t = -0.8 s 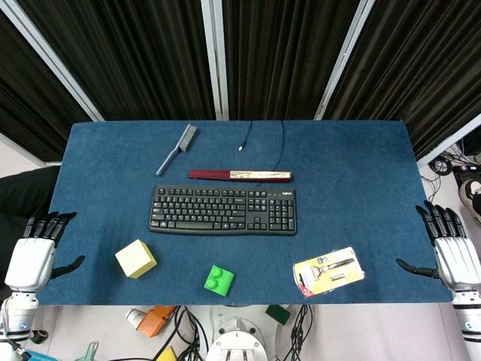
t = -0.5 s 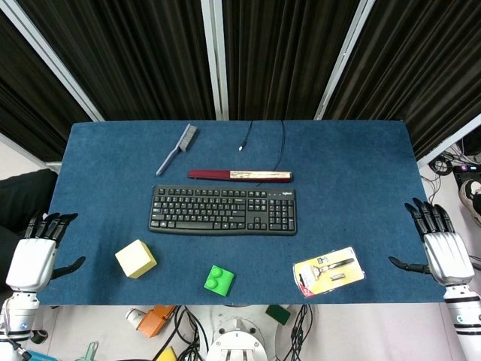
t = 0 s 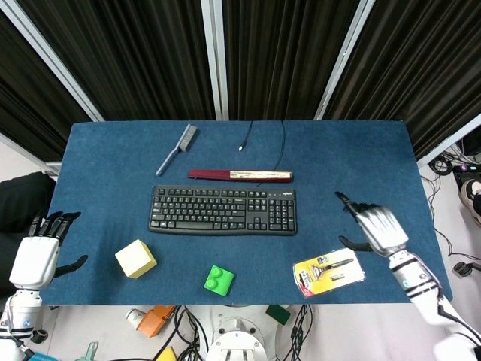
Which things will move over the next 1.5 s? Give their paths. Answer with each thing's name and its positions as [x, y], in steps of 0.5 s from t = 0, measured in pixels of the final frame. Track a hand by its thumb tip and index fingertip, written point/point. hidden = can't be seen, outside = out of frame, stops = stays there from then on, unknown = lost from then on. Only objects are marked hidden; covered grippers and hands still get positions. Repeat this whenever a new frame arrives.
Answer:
right robot hand: [340, 237]/[336, 193] [280, 233]/[265, 203] [259, 234]/[244, 208] [251, 235]/[237, 211]

